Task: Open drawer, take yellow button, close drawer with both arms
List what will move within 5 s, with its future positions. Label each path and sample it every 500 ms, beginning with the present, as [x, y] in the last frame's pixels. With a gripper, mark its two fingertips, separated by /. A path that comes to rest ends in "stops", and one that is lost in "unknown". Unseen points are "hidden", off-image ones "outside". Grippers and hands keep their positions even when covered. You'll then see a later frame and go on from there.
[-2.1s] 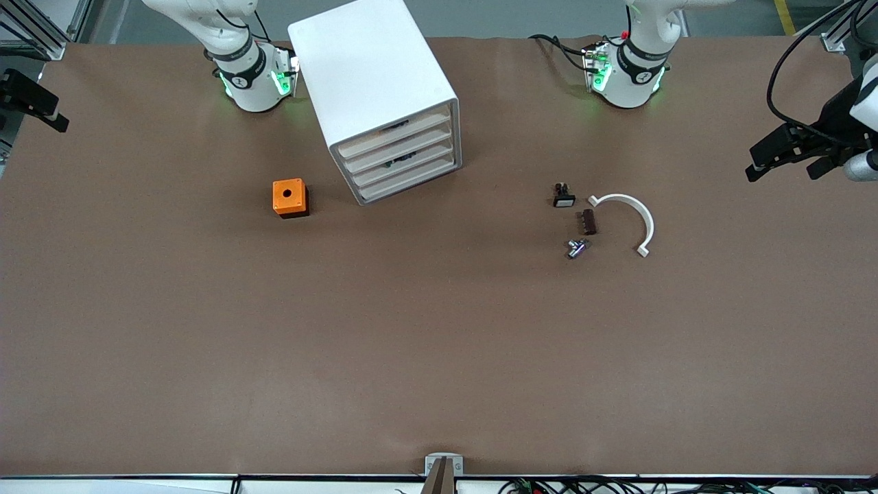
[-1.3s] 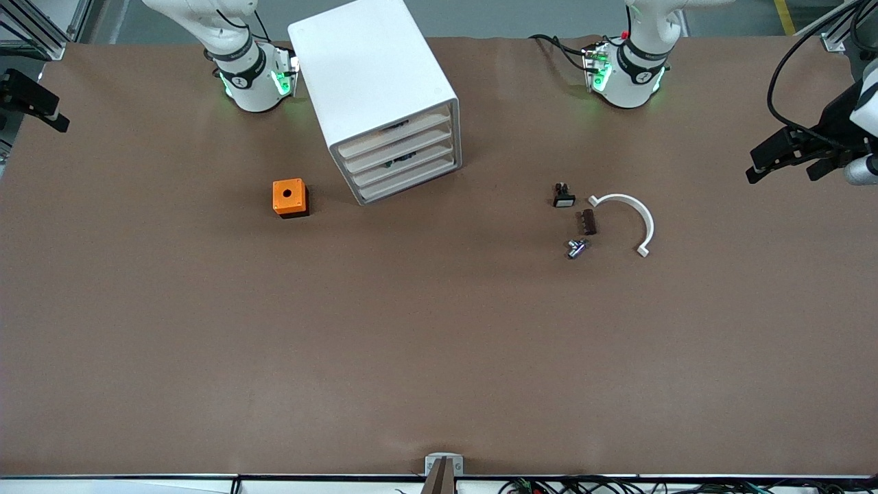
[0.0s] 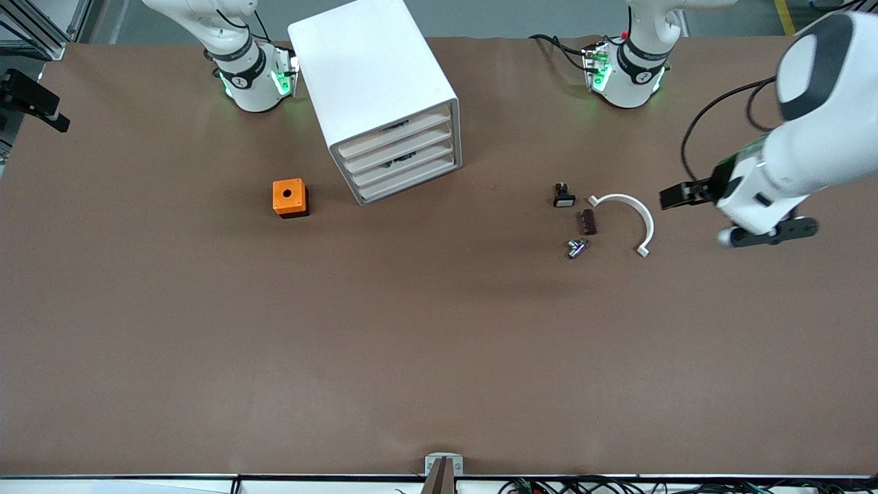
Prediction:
robot's left gripper: [660, 205]/[707, 198] [603, 223]/[647, 209] [549, 221]/[585, 196] [502, 211]/[528, 177] [476, 178]/[495, 142] [451, 174]/[461, 136] [436, 166]/[441, 132] [427, 158]/[429, 127] [423, 143]/[425, 114] [423, 132]/[424, 111] [423, 119]/[423, 111]
robot's right gripper: [6, 125]/[65, 127] [5, 124]/[65, 127] [5, 124]/[64, 127] [5, 124]/[64, 126] [5, 124]/[64, 126] [4, 124]/[63, 126] outside/[59, 126] outside/[58, 133] [34, 192]/[88, 197] [17, 193]/[71, 204] [46, 186]/[90, 209]

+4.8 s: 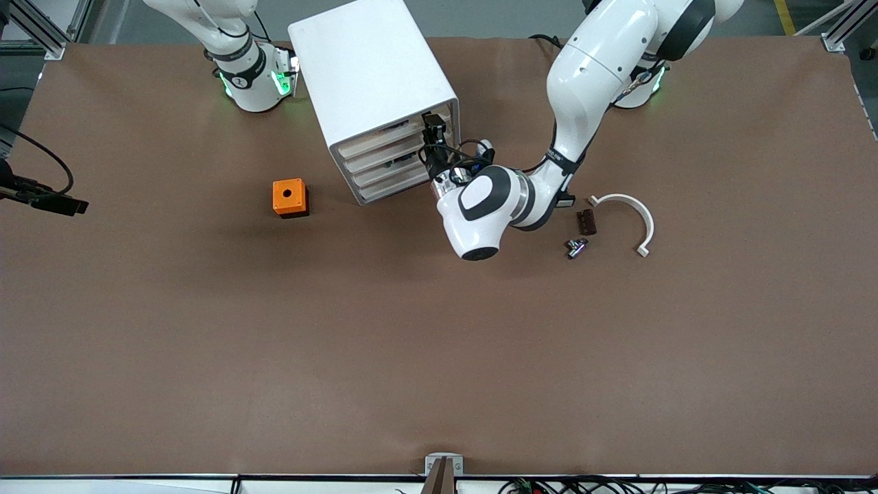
white cabinet drawer: [376, 86] [376, 86] [384, 105] [391, 124] [394, 134] stops
yellow button with black body: hidden hidden [397, 132] [403, 151] [406, 161] stops
robot's left gripper: [423, 122]/[423, 109] [423, 118]/[423, 113] [428, 128]/[428, 124] [437, 157]/[437, 152] [438, 165]/[438, 159] [439, 190]/[442, 166] [432, 204]/[447, 170] [433, 228]/[454, 190] [427, 249]/[449, 214] [429, 262]/[456, 232] [427, 255]/[461, 233]
robot's right gripper: [34, 187]/[82, 207] [74, 186]/[113, 214] [166, 180]/[200, 214] [244, 183]/[272, 220] [312, 174]/[341, 209] [351, 152]/[379, 185] [377, 139]/[404, 171] [390, 143]/[414, 175] [393, 144]/[417, 176] [399, 143]/[420, 170] [406, 148]/[420, 167]

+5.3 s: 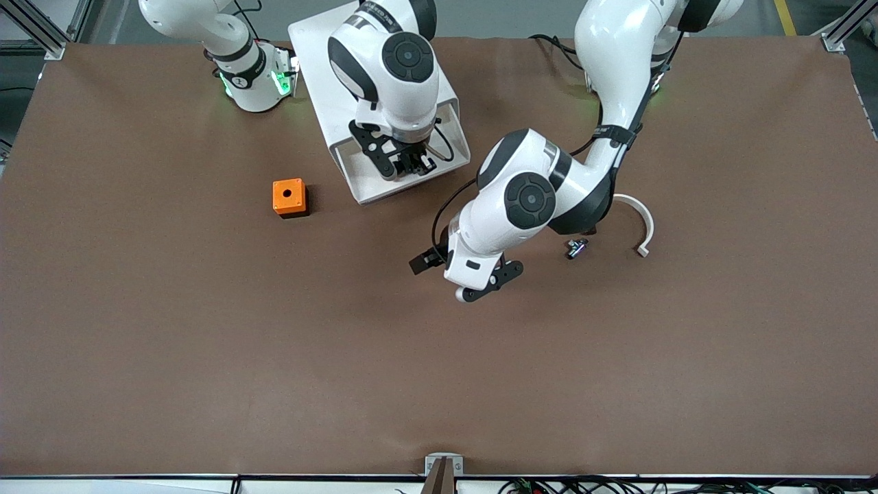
white cabinet drawer: [395, 136] [395, 136] [395, 136] [395, 136] [394, 134] [390, 123] [383, 104] [376, 87] stops
yellow button with black body: [406, 162] [339, 184] [218, 211] [133, 234] [116, 251] [122, 261] [131, 266] stops
robot's left gripper: [419, 266]/[455, 248] [421, 269]/[458, 252] [407, 245]/[446, 231] [404, 218]/[442, 205] [403, 197]/[441, 183] [397, 185]/[434, 171] [389, 172]/[426, 157] [383, 160]/[418, 144] [380, 154]/[415, 138] [381, 159]/[415, 142] [401, 192]/[438, 174]
robot's right gripper: [405, 154]/[416, 168] [346, 171]/[359, 186] [208, 200]/[226, 210] [129, 224]/[148, 228] [103, 242]/[121, 244] [121, 255]/[138, 256] [116, 258]/[142, 259] [98, 252]/[136, 253] [82, 222]/[120, 226] [50, 195]/[95, 201] [5, 192]/[57, 199]

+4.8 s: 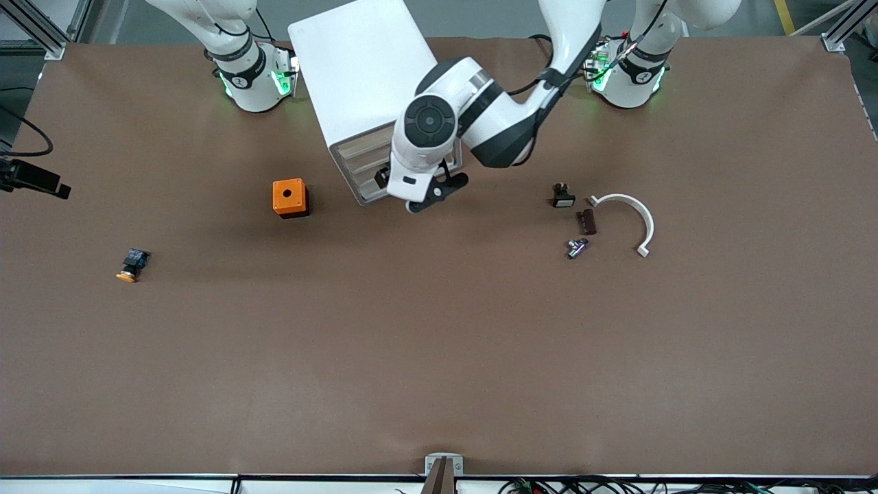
robot's left gripper: [390, 179]/[424, 160] [432, 196]/[473, 180] [519, 185]/[567, 178] [636, 192]/[686, 190] [720, 193]/[769, 193] [732, 189]/[783, 193] [750, 196]/[804, 201] [727, 183]/[784, 188] [740, 172]/[799, 176] stops
robot's right gripper: [14, 187]/[66, 194] [5, 198]/[59, 204] outside/[39, 183] outside/[19, 150] outside/[31, 137] outside/[42, 123] outside/[47, 113] outside/[48, 115] outside/[59, 117] stops

